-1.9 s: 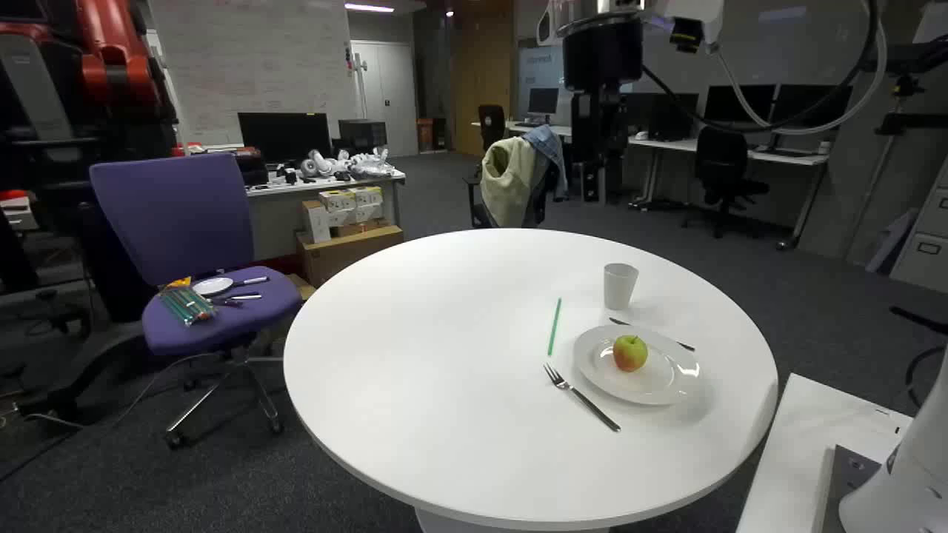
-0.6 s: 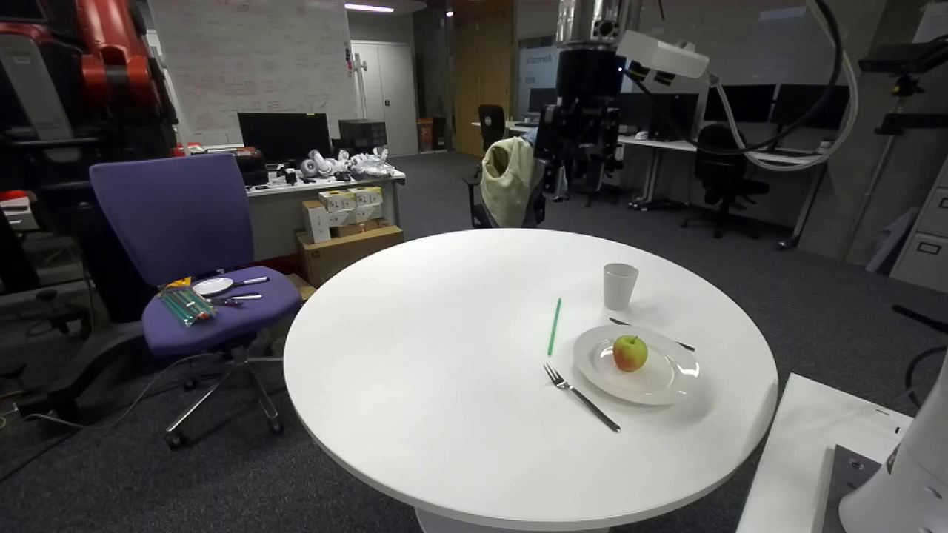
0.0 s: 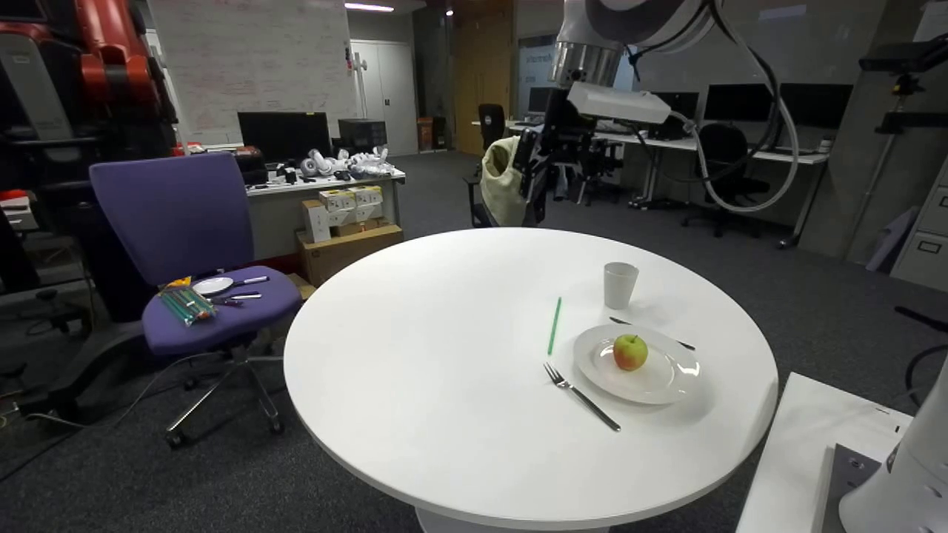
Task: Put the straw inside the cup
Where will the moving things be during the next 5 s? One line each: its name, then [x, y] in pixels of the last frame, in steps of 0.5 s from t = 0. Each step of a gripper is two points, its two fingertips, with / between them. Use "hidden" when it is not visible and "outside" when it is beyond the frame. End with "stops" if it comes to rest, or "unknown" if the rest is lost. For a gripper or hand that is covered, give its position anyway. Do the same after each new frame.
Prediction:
gripper: [572, 203]/[527, 202] [561, 209]/[515, 205] [562, 214]/[517, 211] [566, 226]/[523, 220] [560, 235]/[522, 224] [556, 239]/[519, 227] [558, 254]/[521, 245] [565, 280]/[529, 273] [565, 294]/[531, 288] [565, 302]/[532, 298] [565, 305]/[532, 301]

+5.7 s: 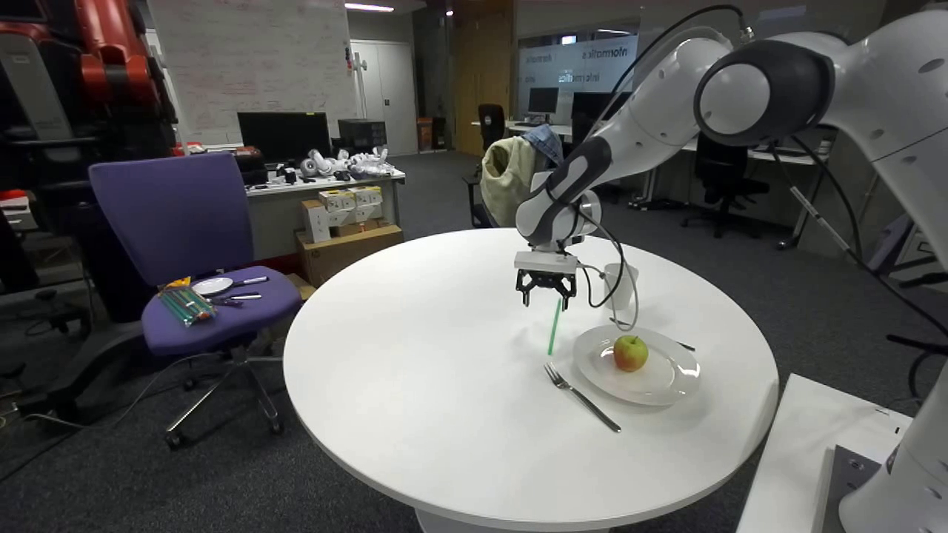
green straw: [554, 326] [554, 326] [554, 326] [553, 326] [551, 326] [551, 315] [553, 297] [554, 279] [552, 260] [550, 241] [556, 228]
gripper: [563, 310]/[529, 306] [563, 317]/[529, 312] [568, 320]/[535, 314] [560, 322]/[545, 319] [552, 320]/[551, 320] [554, 324]/[553, 324] [560, 305]/[560, 305] [557, 280]/[556, 280] [545, 260]/[545, 259] [548, 246]/[548, 246] [561, 234]/[561, 234]

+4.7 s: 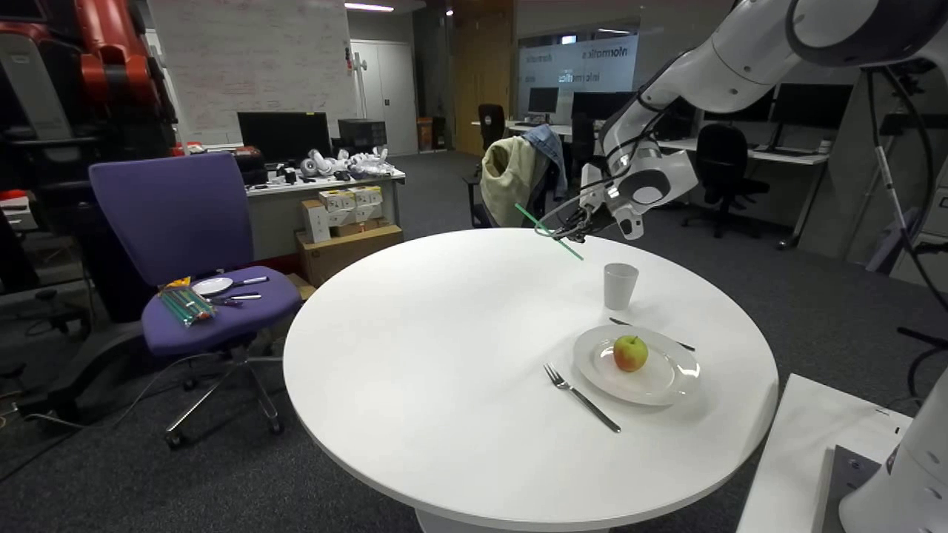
green straw: [550, 232] [562, 224] [572, 227] [579, 240] [575, 249] [578, 247] [581, 245] [588, 238] [599, 232] stops
gripper: [554, 240]/[554, 239] [567, 230]/[567, 230] [576, 234]/[576, 234] [584, 249]/[584, 249] [576, 260]/[576, 260] [576, 266]/[576, 266] [582, 254]/[582, 253] [594, 248]/[594, 248] [606, 241]/[606, 240] [599, 232]/[599, 232] [597, 243]/[597, 243]

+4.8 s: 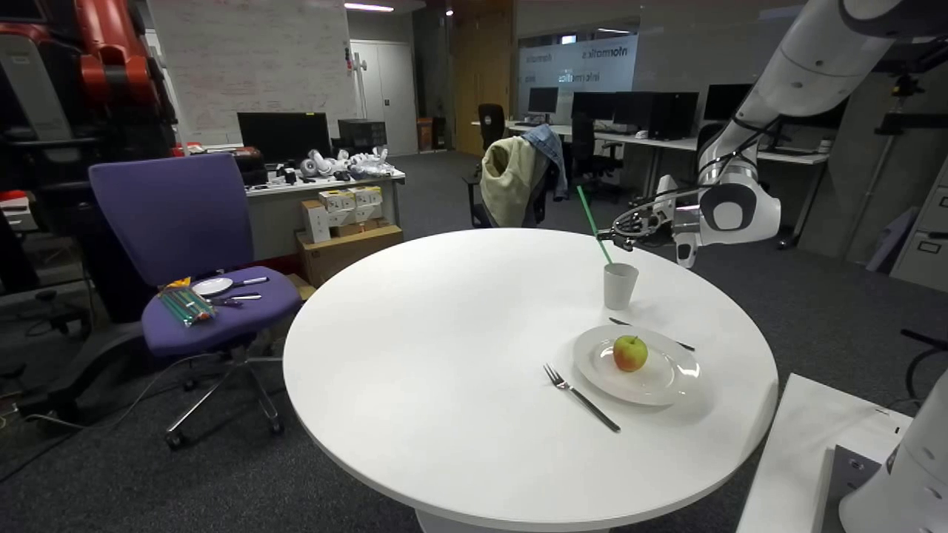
green straw: [594, 227] [595, 233] [592, 237] [591, 244] [595, 255] [599, 260] [603, 265] stops
gripper: [596, 239]/[596, 238] [597, 245]/[597, 244] [593, 247]/[594, 247] [592, 254]/[592, 254] [597, 265]/[597, 265] [605, 266]/[605, 266] [606, 268]/[606, 265] [607, 274]/[608, 261] [606, 274]/[607, 256] [607, 270]/[608, 249] [612, 268]/[612, 244]

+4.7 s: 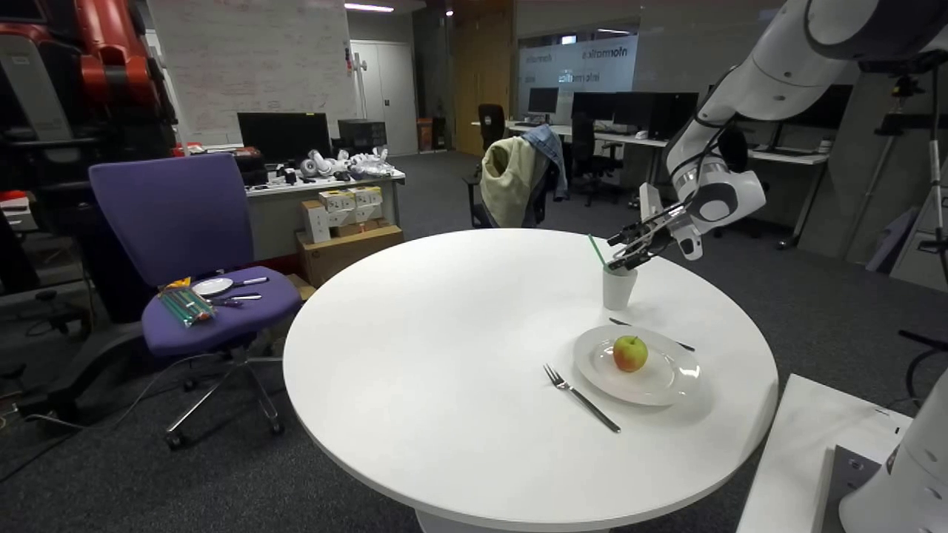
gripper: [609, 268]/[609, 246] [617, 269]/[616, 244] [620, 280]/[610, 253] [635, 287]/[615, 263] [657, 286]/[624, 273] [675, 275]/[634, 276] [664, 257]/[626, 268] [631, 248]/[597, 260] [609, 251]/[578, 258] [614, 245]/[584, 252] [603, 237]/[574, 251]

